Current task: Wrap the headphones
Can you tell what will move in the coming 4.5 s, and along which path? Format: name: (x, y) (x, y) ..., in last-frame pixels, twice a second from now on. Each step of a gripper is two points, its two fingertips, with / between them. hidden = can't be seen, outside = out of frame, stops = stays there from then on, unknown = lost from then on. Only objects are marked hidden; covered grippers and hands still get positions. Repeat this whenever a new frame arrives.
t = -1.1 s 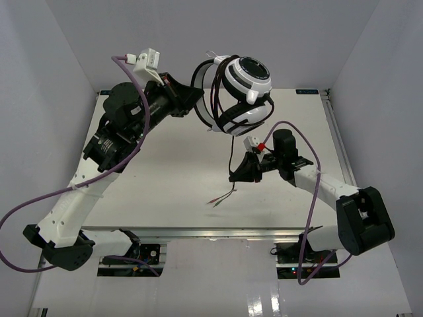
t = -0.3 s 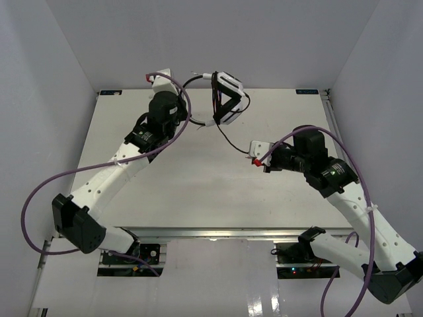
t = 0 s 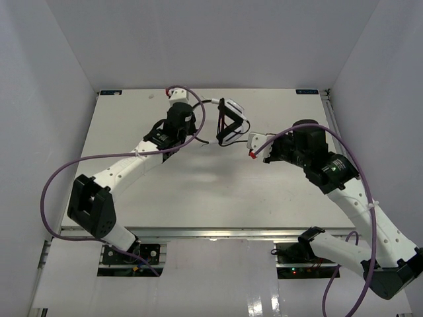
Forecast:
white and black headphones: (221, 122) (226, 139) (229, 152) (231, 155) (229, 164) (227, 165) (227, 158) (228, 152) (229, 149) (231, 148)
dark headphone cable: (228, 127) (232, 142) (236, 157) (234, 157) (231, 165) (228, 165) (227, 157) (230, 151) (233, 148) (238, 146)
robot's left gripper: (191, 121)/(191, 121) (202, 136)/(202, 136) (206, 142)/(206, 142) (207, 143)/(207, 143) (204, 154)/(204, 154) (204, 162)/(204, 162) (206, 155)/(206, 155) (205, 151)/(205, 151) (203, 150)/(212, 148) (197, 147)/(216, 144)
robot's right gripper: (263, 139)/(263, 139) (262, 128)/(263, 128) (255, 132)/(255, 132) (248, 136)/(248, 136) (238, 154)/(238, 153) (234, 159)/(234, 159) (237, 155)/(237, 155) (243, 152)/(249, 152) (260, 147)/(270, 146) (274, 154)/(291, 145)

